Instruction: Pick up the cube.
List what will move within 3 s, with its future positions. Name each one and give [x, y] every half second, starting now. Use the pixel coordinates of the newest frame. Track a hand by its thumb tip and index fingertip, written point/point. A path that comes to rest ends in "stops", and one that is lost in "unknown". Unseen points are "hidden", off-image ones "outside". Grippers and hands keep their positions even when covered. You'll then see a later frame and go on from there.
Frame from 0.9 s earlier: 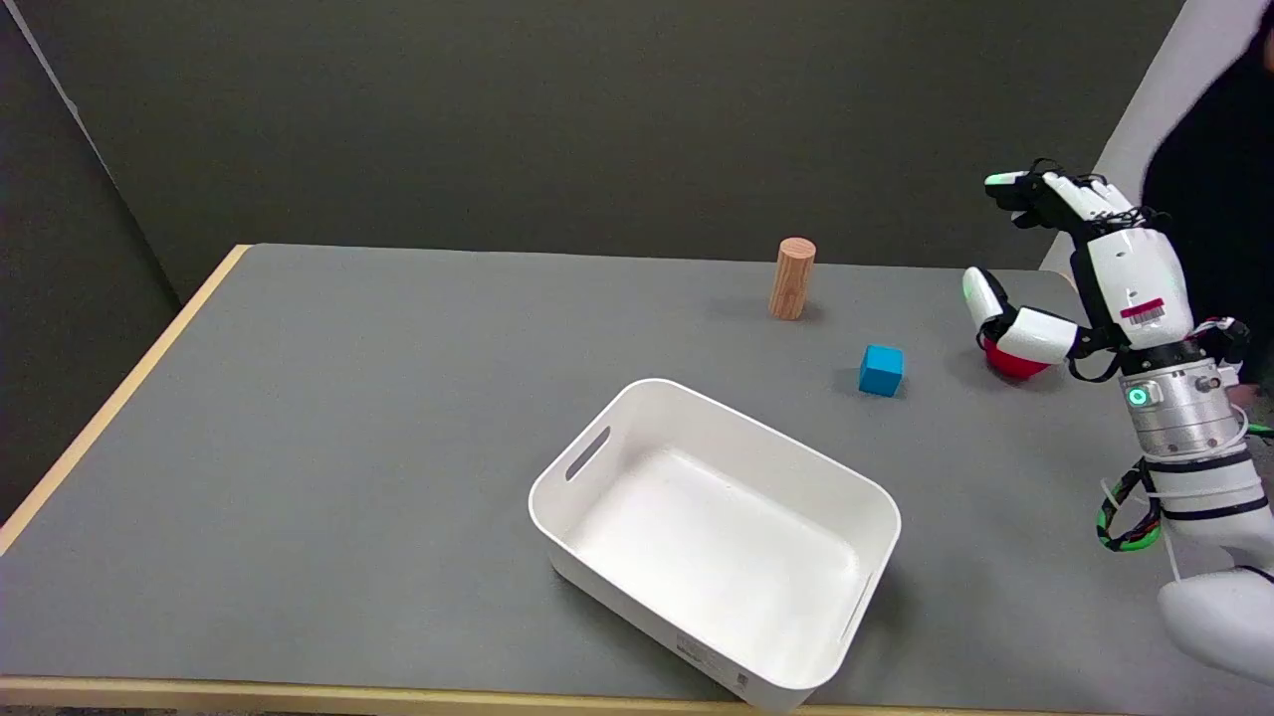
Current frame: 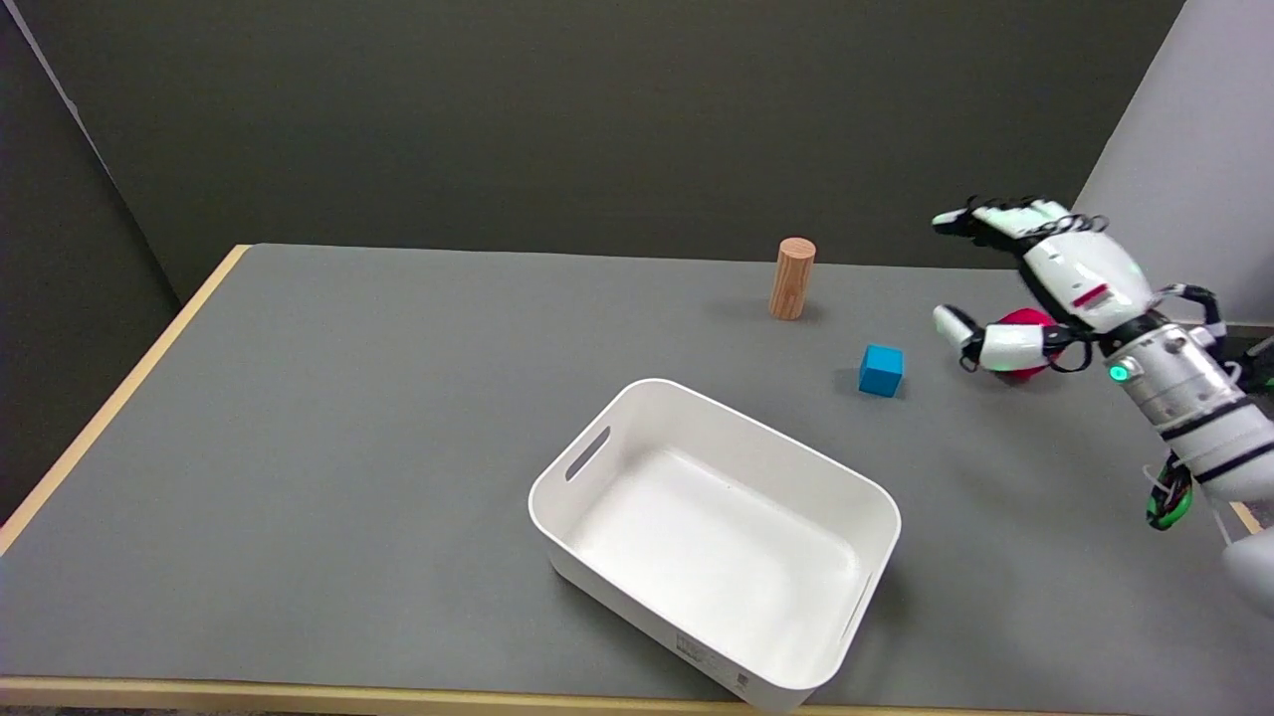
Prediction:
white robot hand: [938, 310]/[934, 221] [916, 343]/[910, 269] [908, 370]/[902, 310] [892, 384]/[892, 322] [868, 384]/[868, 332] [868, 394]/[872, 341] [864, 373]/[873, 317]

